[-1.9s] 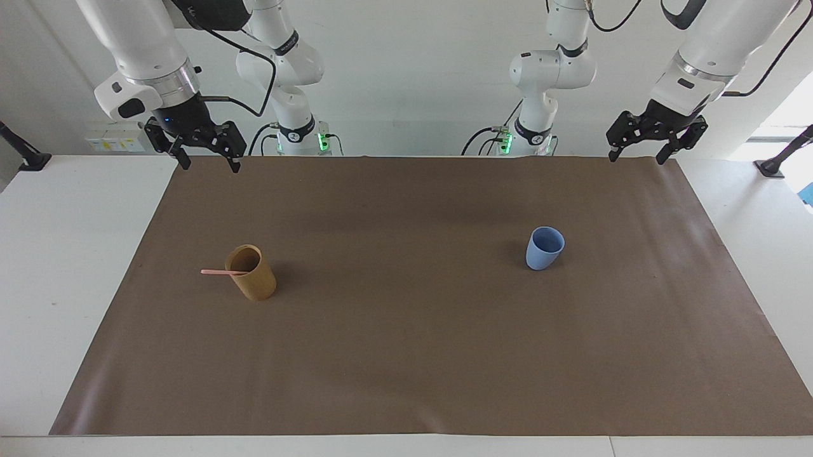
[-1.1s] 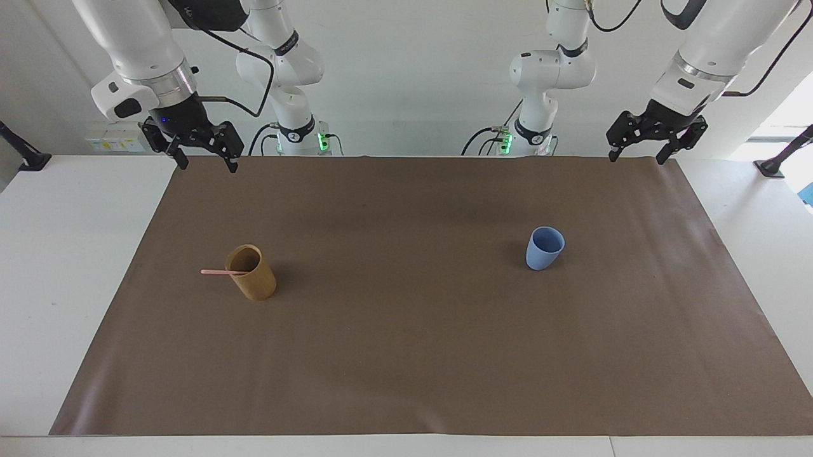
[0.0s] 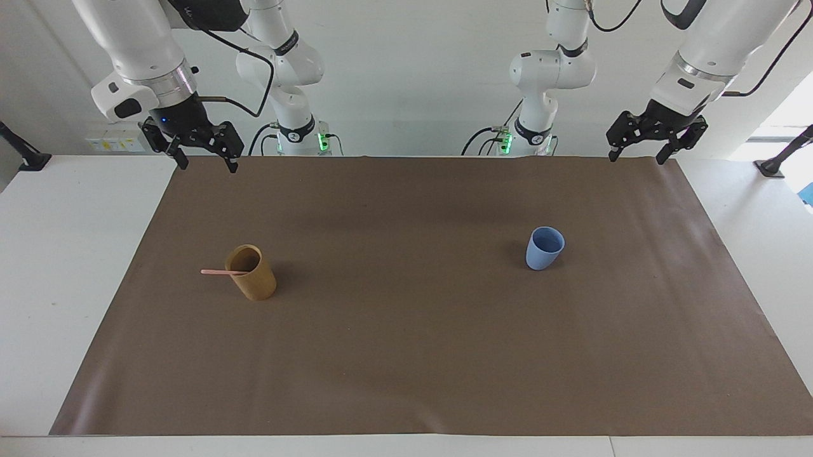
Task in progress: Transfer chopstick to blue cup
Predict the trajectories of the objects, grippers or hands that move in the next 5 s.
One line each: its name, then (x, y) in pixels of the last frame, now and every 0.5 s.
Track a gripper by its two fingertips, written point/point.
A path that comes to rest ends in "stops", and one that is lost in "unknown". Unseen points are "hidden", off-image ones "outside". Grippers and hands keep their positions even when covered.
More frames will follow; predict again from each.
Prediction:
pink chopstick: (234, 273) (234, 273) (234, 273) (234, 273) (234, 273) (234, 273) (234, 273) (234, 273) (236, 274) (235, 258) (226, 234)
blue cup: (545, 248) (545, 248) (545, 248) (545, 248) (545, 248) (542, 247) (537, 240) (493, 228) (439, 230) (421, 230) (421, 231)
robot's left gripper: (615, 158)/(659, 160) (612, 159)/(657, 161) (580, 199)/(619, 200) (559, 225)/(595, 225) (543, 248)/(576, 246) (546, 246)/(559, 245) (560, 242)/(561, 242) (504, 224)/(506, 224) (448, 225)/(449, 225) (432, 229)/(434, 229) (434, 230)/(436, 230)
robot's right gripper: (187, 166)/(233, 169) (183, 178)/(230, 181) (184, 178)/(231, 182) (183, 180)/(230, 183) (182, 213)/(228, 216) (175, 260)/(220, 260) (191, 269)/(230, 267) (205, 273)/(223, 272) (214, 274)/(217, 274) (213, 257)/(217, 257) (194, 221)/(198, 221)

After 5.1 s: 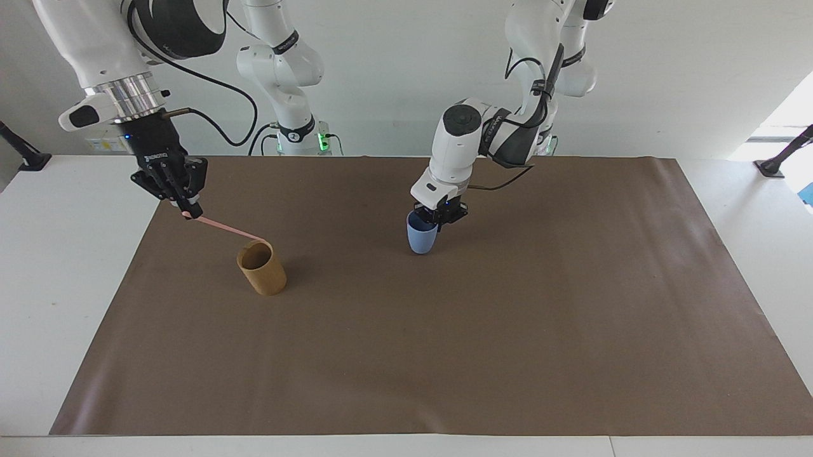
pink chopstick: (224, 227) (262, 224) (314, 213) (357, 200) (410, 197) (427, 216) (428, 224) (429, 237) stops
robot's left gripper: (434, 230)/(436, 230) (431, 230)/(442, 230) (439, 226)/(474, 224) (507, 210)/(544, 208) (567, 212)/(606, 212) (606, 180)/(648, 181) (620, 151)/(665, 152) (625, 147)/(670, 147) (625, 147)/(670, 147) (631, 151)/(676, 151) (630, 151)/(675, 151)
robot's right gripper: (194, 217)/(198, 217) (238, 214)/(242, 213) (301, 203)/(306, 201) (352, 190)/(356, 188) (409, 180)/(413, 179) (432, 204)/(435, 202) (429, 208)/(436, 205) (422, 209)/(441, 199) (353, 179)/(393, 167) (252, 169)/(302, 164) (201, 160)/(250, 162)

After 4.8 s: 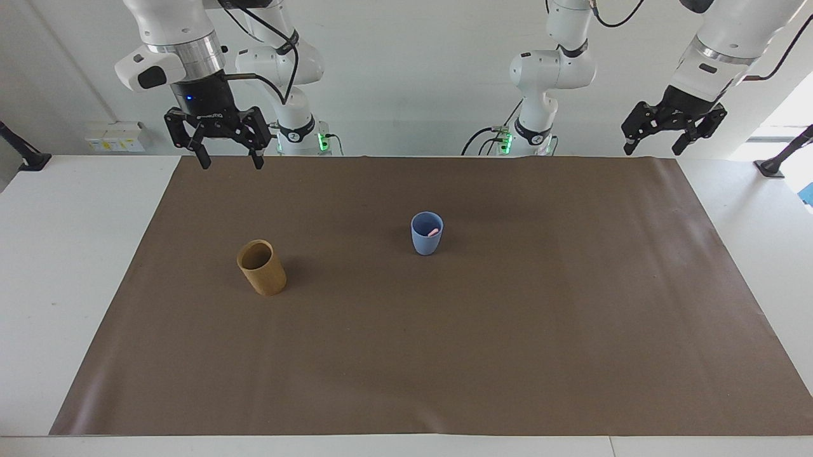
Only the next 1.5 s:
robot's right gripper: (210, 166)/(259, 166) (201, 150)/(248, 154) (196, 146)/(240, 151) (197, 147)/(242, 151)

